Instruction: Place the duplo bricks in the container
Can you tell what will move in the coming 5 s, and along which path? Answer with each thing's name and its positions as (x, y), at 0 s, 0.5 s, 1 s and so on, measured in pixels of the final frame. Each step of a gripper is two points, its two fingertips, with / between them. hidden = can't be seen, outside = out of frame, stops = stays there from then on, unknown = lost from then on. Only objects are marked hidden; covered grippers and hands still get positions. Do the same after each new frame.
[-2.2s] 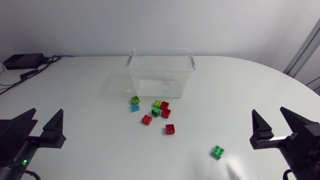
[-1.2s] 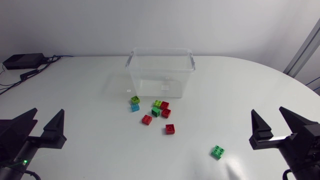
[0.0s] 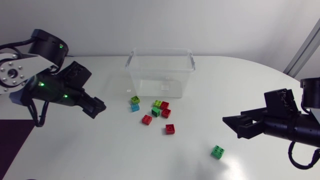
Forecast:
green duplo brick: (218, 152) (218, 152) (218, 152) (217, 152) (216, 152) (219, 140) (217, 113) (205, 82) (193, 75) (184, 81) (173, 86)
red duplo brick: (146, 120) (146, 120) (146, 120) (146, 120) (146, 120) (146, 120) (146, 121) (144, 112) (141, 92) (139, 69) (140, 52)
robot's left gripper: (89, 101)/(106, 113) (113, 104)/(126, 114) (123, 109)/(135, 120) (129, 112)/(141, 122) (135, 117)/(146, 127) (140, 121)/(149, 128) (145, 122)/(151, 128) (142, 118)/(147, 122) (133, 94)/(138, 97) (130, 70)/(137, 74) (135, 48)/(142, 52)
robot's right gripper: (221, 120)/(241, 115) (220, 123)/(237, 118) (219, 142)/(231, 130) (215, 159)/(225, 144) (216, 159)/(220, 153) (220, 151)/(224, 145) (217, 123)/(222, 117) (202, 88)/(208, 83) (187, 72)/(193, 68) (181, 64)/(186, 60) (177, 67)/(189, 60)

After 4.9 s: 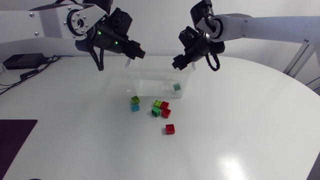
green duplo brick: (177, 87) (160, 82) (153, 80) stops
red duplo brick: (138, 51) (144, 57) (152, 81) (154, 88) stops
red duplo brick: (170, 129) (170, 129) (170, 129) (170, 129) (170, 129) (170, 129) (169, 129) (169, 129) (171, 125) (173, 121) (175, 112)
robot's left gripper: (134, 53)/(141, 56) (143, 52)/(150, 55) (139, 56)/(150, 61) (130, 48)/(146, 56) (118, 70)/(130, 84) (118, 92)/(127, 108) (120, 97)/(128, 113) (119, 99)/(126, 115) (120, 102)/(128, 118) (131, 107)/(137, 121) (131, 104)/(138, 118)
robot's right gripper: (177, 67)/(188, 61) (177, 60)/(193, 50) (171, 113)/(184, 99) (168, 131)/(175, 114) (173, 141)/(176, 124) (171, 140)/(173, 124) (169, 136)/(171, 123) (171, 139)/(171, 126) (171, 138)/(171, 132) (176, 127)/(177, 120) (179, 121)/(180, 113)

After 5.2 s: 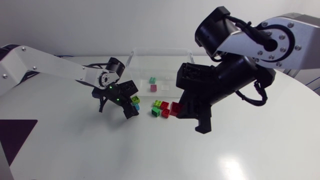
red duplo brick: (176, 109) (177, 86) (173, 52) (173, 53) (176, 75) (177, 86) hidden hidden (178, 83) hidden (178, 83)
blue duplo brick: (135, 107) (136, 107) (134, 104) (132, 89) (135, 58) (141, 48) (148, 70) (151, 83) stops
red duplo brick: (166, 113) (166, 113) (166, 113) (166, 113) (166, 113) (166, 113) (166, 113) (166, 113) (166, 113) (165, 114) (173, 110)
robot's left gripper: (131, 104)/(138, 118) (133, 107)/(138, 115) (131, 113)/(134, 118) (129, 94)/(132, 100) (132, 60)/(136, 65) (140, 53)/(145, 57) (139, 51)/(150, 59) (126, 39)/(141, 51) (123, 86)/(135, 100) (130, 97)/(140, 112) (140, 109)/(150, 124)
robot's right gripper: (178, 118)/(179, 110) (177, 99)/(179, 91) (174, 53)/(179, 48) (173, 58)/(178, 54) (176, 65)/(186, 59) (180, 65)/(195, 55) (167, 106)/(180, 92) (164, 120)/(174, 107) (165, 124)/(174, 112) (164, 119)/(170, 111) (172, 118)/(175, 113)

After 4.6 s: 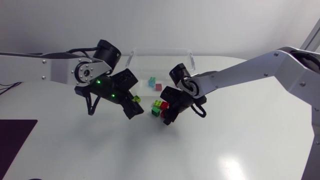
red duplo brick: (165, 114) (175, 109) (188, 86) (198, 66) (191, 54) (183, 58) (178, 79) (170, 84) stops
green duplo brick: (155, 112) (155, 112) hidden hidden hidden hidden hidden hidden hidden hidden (164, 80)
robot's left gripper: (133, 101)/(143, 116) (142, 110)/(152, 124) (149, 108)/(160, 122) (149, 108)/(161, 120) (150, 109)/(162, 120) (153, 112)/(159, 118) (151, 104)/(156, 109) (142, 66)/(148, 70) (142, 43)/(148, 46) (145, 48)/(153, 51) (140, 46)/(156, 53)
robot's right gripper: (165, 119)/(169, 113) (176, 114)/(179, 109) (188, 92)/(192, 87) (196, 72)/(201, 68) (190, 57)/(196, 53) (182, 63)/(187, 60) (179, 64)/(190, 58) (180, 71)/(195, 61) (171, 99)/(183, 86) (166, 116)/(176, 102) (164, 117)/(173, 104)

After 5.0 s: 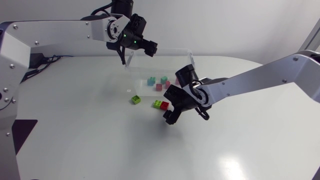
red duplo brick: (165, 105) (166, 106) (168, 107) (170, 104) (175, 86) (173, 71) (173, 57) (175, 56) (174, 68) (172, 83) (171, 85)
lime duplo brick: (136, 100) (136, 100) (136, 100) (136, 100) (136, 100) (136, 100) (136, 100) (134, 99) (126, 89) (132, 54) (143, 52)
robot's left gripper: (140, 46)/(156, 53) (125, 46)/(142, 56) (106, 58)/(124, 68) (111, 84)/(125, 97) (120, 103)/(131, 115) (129, 98)/(139, 109) (131, 100)/(140, 110) (134, 101)/(139, 106) (121, 92)/(126, 96) (128, 57)/(133, 61) (142, 56)/(146, 60)
robot's right gripper: (164, 117)/(173, 104) (163, 112)/(172, 99) (164, 110)/(169, 103) (171, 108)/(174, 103) (175, 93)/(179, 87) (172, 76)/(177, 71) (172, 65)/(177, 61) (174, 58)/(179, 55) (169, 61)/(180, 55) (173, 57)/(190, 49) (182, 92)/(198, 82)

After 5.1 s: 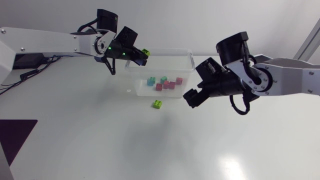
lime duplo brick: (145, 53) (154, 87) (154, 87) (154, 87) (154, 87) hidden hidden hidden hidden hidden hidden
robot's left gripper: (143, 56)/(148, 60) (134, 57)/(149, 66) (133, 91)/(148, 101) (138, 101)/(155, 110) (145, 103)/(162, 111) (146, 101)/(162, 109) (145, 103)/(162, 111) (149, 102)/(165, 109) (150, 103)/(167, 109) (148, 103)/(164, 108) (152, 106)/(162, 109)
robot's right gripper: (183, 98)/(199, 87) (186, 104)/(202, 93) (186, 106)/(202, 94) (187, 109)/(203, 97) (188, 111)/(204, 100) (189, 112)/(204, 100) (189, 112)/(204, 101) (190, 111)/(206, 101) (190, 110)/(206, 99) (190, 110)/(206, 99) (191, 107)/(207, 96)

